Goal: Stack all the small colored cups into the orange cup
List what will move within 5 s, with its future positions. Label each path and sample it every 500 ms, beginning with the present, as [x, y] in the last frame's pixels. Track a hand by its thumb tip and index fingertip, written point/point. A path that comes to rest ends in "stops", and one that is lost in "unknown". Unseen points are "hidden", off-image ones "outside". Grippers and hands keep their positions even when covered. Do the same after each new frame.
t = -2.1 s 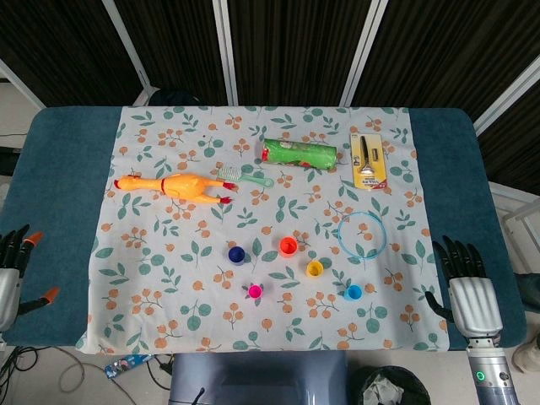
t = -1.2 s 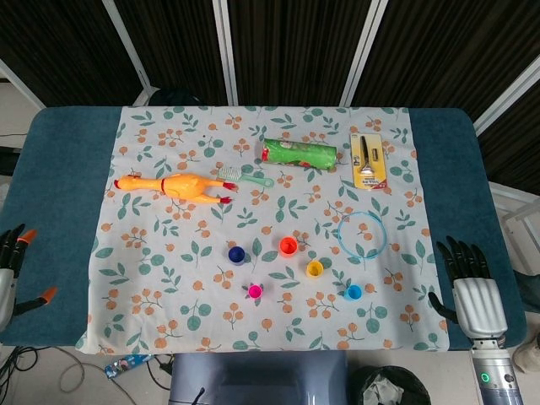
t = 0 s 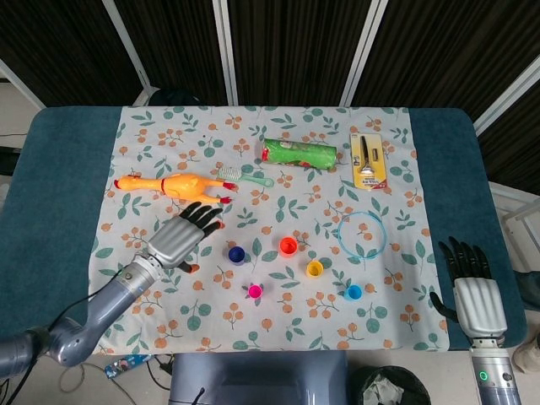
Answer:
dark blue cup: [237, 255] [237, 255] [237, 255] [237, 256] [241, 255] [259, 245] [281, 239] [285, 243] [283, 244] [288, 246] [288, 246]
left robot hand: [197, 267]/[223, 225] [217, 270]/[241, 234] [225, 268]/[247, 238] [227, 267]/[246, 242] [233, 264]/[249, 244] [251, 254]/[265, 234] [273, 248]/[286, 228] [277, 251]/[291, 232] [275, 252]/[289, 233] [272, 256]/[299, 213] [173, 233]/[187, 183]
right robot hand: [431, 293]/[440, 243] [433, 292]/[441, 242] [434, 292]/[443, 241] [435, 291]/[444, 240] [435, 290]/[446, 239] [436, 289]/[447, 239] [439, 288]/[451, 238] [441, 287]/[454, 237] [440, 288]/[454, 237] [442, 288]/[456, 237] [427, 291]/[435, 240]

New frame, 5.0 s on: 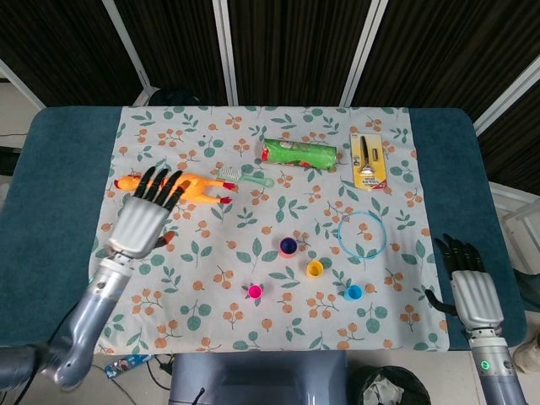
yellow cup: [315, 269] [315, 269] [315, 269] [315, 269] [315, 269] [315, 269] [314, 271] [312, 261] [306, 244] [297, 241] [289, 241]
left robot hand: [173, 233]/[187, 183] [109, 260]/[106, 206] [90, 271]/[82, 218] [89, 272]/[80, 219] [89, 272]/[80, 219] [87, 271]/[78, 218] [87, 270]/[78, 218] [87, 270]/[77, 218] [87, 269]/[76, 217] [84, 269]/[72, 216] [80, 267]/[67, 215]
right robot hand: [427, 291]/[435, 240] [371, 280]/[363, 228] [329, 283]/[316, 238] [316, 285]/[303, 251] [318, 281]/[310, 256] [319, 279]/[312, 259] [316, 279]/[311, 262] [315, 269]/[310, 251] [310, 252]/[305, 234] [301, 250]/[296, 232] [294, 250]/[289, 231]

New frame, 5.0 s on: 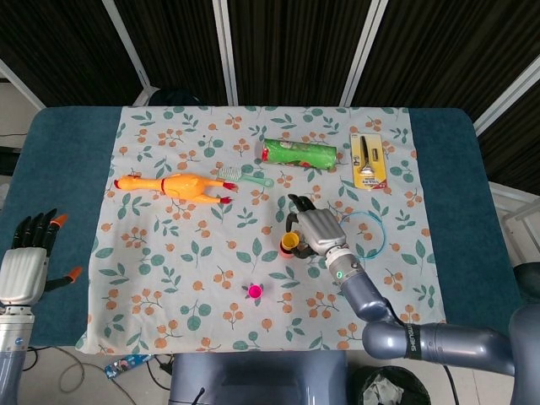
light blue cup: hidden [353, 293] [353, 293] [353, 293] [353, 293] [353, 293] [353, 293] [353, 293] [351, 291] [337, 277] [309, 251]
right robot hand: [294, 250]/[289, 231] [296, 253]/[288, 226] [323, 246]/[313, 197] [360, 283]/[348, 237] [348, 297]/[336, 262] [352, 300]/[342, 267] [357, 305]/[348, 276] [356, 304]/[349, 284] [353, 300]/[348, 282] [339, 286]/[335, 268] [312, 260]/[306, 241]

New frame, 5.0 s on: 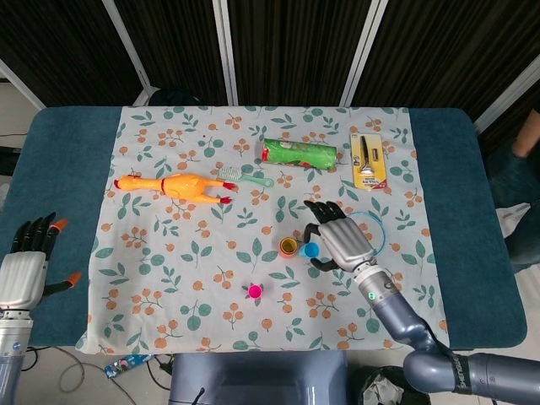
light blue cup: [309, 251] [294, 241] [294, 245] [289, 246] stops
left robot hand: [80, 273]/[67, 219] [77, 272]/[62, 219] [77, 272]/[62, 219] [77, 272]/[64, 222] [81, 273]/[70, 221] [109, 278]/[107, 223] [174, 290]/[196, 242] [219, 300]/[245, 260] [238, 303]/[261, 274] [245, 303]/[264, 279] [248, 299]/[262, 281]
right robot hand: [312, 260]/[306, 241] [298, 251]/[292, 232] [296, 253]/[290, 235] [299, 256]/[285, 209] [368, 250]/[363, 198] [431, 292]/[436, 240] [432, 297]/[436, 247] [429, 298]/[433, 249] [430, 298]/[435, 248] [433, 296]/[440, 247] [434, 296]/[442, 246]

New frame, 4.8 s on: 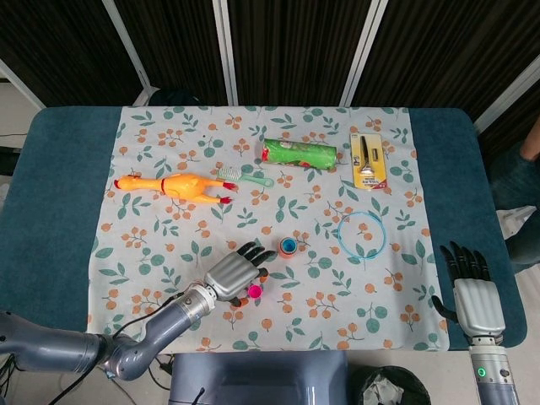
pink cup: [255, 291] [255, 291] [253, 293] [255, 291] [259, 279] [269, 238] [280, 235] [284, 239] [283, 242] [287, 244] [289, 246]
left robot hand: [247, 300]/[263, 280] [248, 298]/[261, 283] [246, 299]/[257, 285] [248, 297]/[259, 283] [252, 285]/[262, 272] [262, 244]/[271, 230] [274, 242]/[281, 228] [278, 245]/[286, 231] [277, 250]/[286, 234] [276, 258]/[293, 233] [271, 242]/[290, 208]

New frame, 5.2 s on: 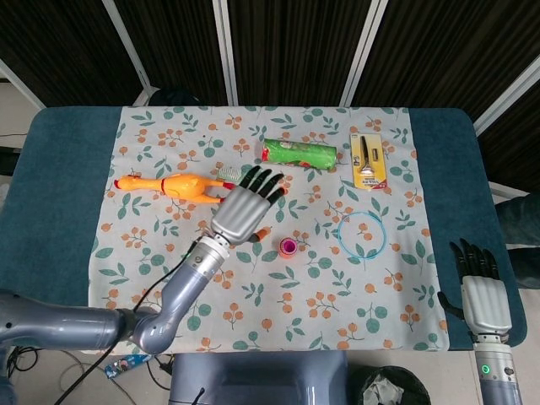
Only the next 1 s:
left robot hand: [268, 230]/[286, 191] [175, 231]/[185, 185] [88, 274]/[80, 231]

